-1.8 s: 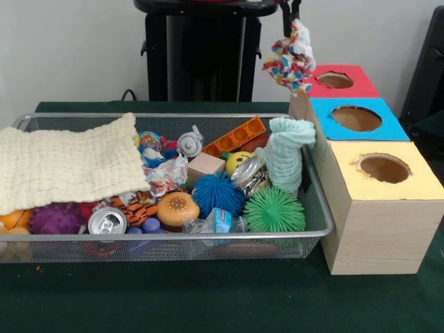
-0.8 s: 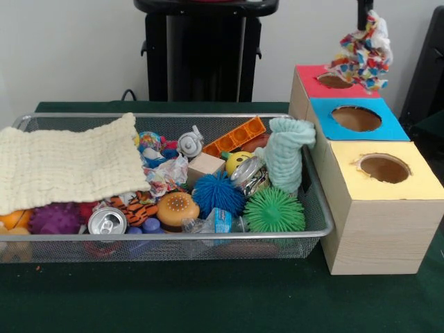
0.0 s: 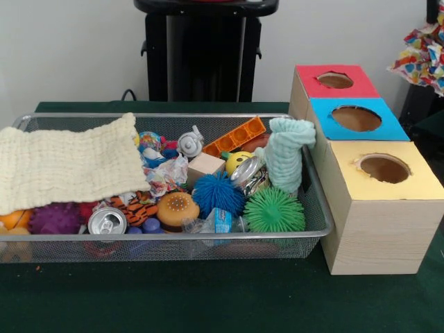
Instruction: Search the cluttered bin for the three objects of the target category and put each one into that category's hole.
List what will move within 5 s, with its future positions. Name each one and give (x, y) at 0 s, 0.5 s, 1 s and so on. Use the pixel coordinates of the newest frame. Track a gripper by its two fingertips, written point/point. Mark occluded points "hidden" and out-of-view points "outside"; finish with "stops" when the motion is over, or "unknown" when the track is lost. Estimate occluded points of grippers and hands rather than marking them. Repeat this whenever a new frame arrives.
crumpled polka-dot paper: (427, 54) (424, 64) (410, 82) (400, 98) (401, 107) (404, 110) (409, 104) (417, 96) (428, 99) (436, 101) (433, 107)
gripper: (436, 20)/(436, 20) (432, 32)/(432, 32) (417, 50)/(417, 50) (402, 70)/(402, 70) (401, 89)/(401, 89) (403, 94)/(403, 94) (411, 79)/(411, 79) (419, 67)/(419, 67) (435, 67)/(435, 67) outside (441, 75)/(441, 75)

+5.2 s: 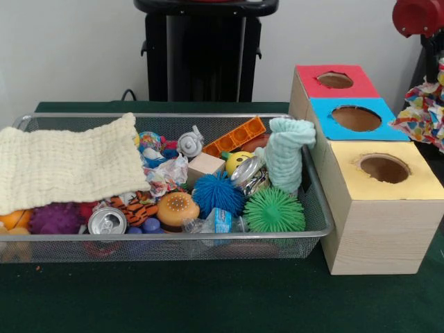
crumpled polka-dot paper: (430, 111) (421, 119) (412, 123) (398, 134) (384, 146) (386, 149) (388, 151) (385, 150) (386, 145) (388, 146) (398, 141)
gripper: (438, 80)/(438, 80) (425, 88)/(425, 88) (415, 90)/(415, 90) (396, 104)/(396, 104) (385, 117)/(385, 117) (389, 121)/(389, 121) (389, 125)/(389, 125) (366, 140)/(366, 140) (363, 143)/(363, 143) (367, 140)/(367, 140) (394, 111)/(394, 111)

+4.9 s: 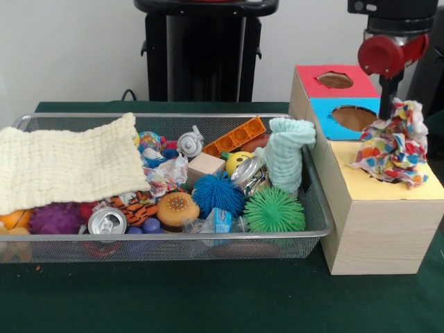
crumpled polka-dot paper: (394, 146) (413, 123) (421, 119) (422, 120) (419, 124) (414, 126) (401, 128) (384, 130) (386, 133) (401, 136) (418, 135)
gripper: (388, 119)/(388, 119) (409, 92)/(409, 92) (417, 88)/(417, 88) (417, 88)/(417, 88) (414, 91)/(414, 91) (409, 97)/(409, 97) (392, 100)/(392, 100) (366, 104)/(366, 104) (368, 105)/(368, 105) (393, 108)/(393, 108) (412, 106)/(412, 106)

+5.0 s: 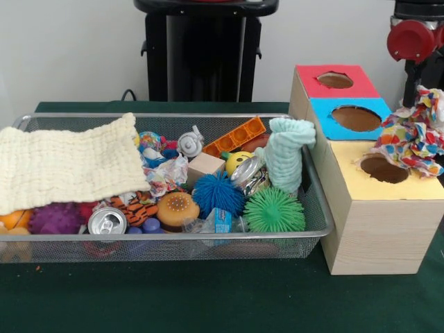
crumpled polka-dot paper: (418, 135) (417, 137) (408, 136) (400, 137) (399, 136) (410, 136) (422, 138) (429, 140) (423, 142) (408, 142) (410, 137)
gripper: (412, 106)/(412, 106) (410, 109)/(410, 109) (400, 111)/(400, 111) (385, 111)/(385, 111) (387, 108)/(387, 108) (403, 107)/(403, 107) (420, 106)/(420, 106) (426, 110)/(426, 110) (422, 111)/(422, 111) (399, 110)/(399, 110) (401, 104)/(401, 104)

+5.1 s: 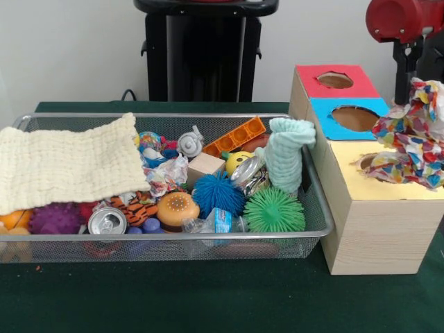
crumpled polka-dot paper: (411, 136) (414, 132) (381, 135) (374, 136) (388, 137) (393, 136) (390, 137) (389, 147) (391, 144) stops
gripper: (407, 103)/(407, 103) (407, 100)/(407, 100) (373, 103)/(373, 103) (361, 104)/(361, 104) (386, 105)/(386, 105) (387, 105)/(387, 105) (383, 106)/(383, 106) (388, 106)/(382, 110) (389, 106)/(379, 112) (376, 97)/(364, 103) (367, 66)/(352, 72)

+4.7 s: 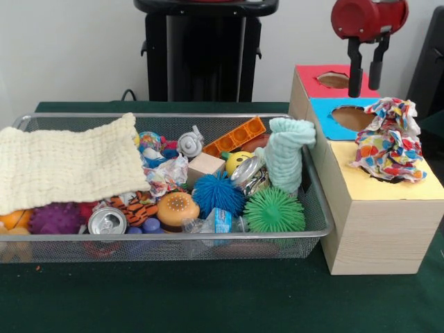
gripper: (373, 90)/(360, 96) (365, 56)/(349, 60) (340, 60)/(321, 65) (284, 82)/(262, 88) (263, 98)/(241, 104) (239, 126)/(216, 133) (201, 160)/(177, 169) (175, 181)/(152, 190) (170, 179)/(149, 187) (170, 155)/(152, 162) (160, 154)/(144, 161)

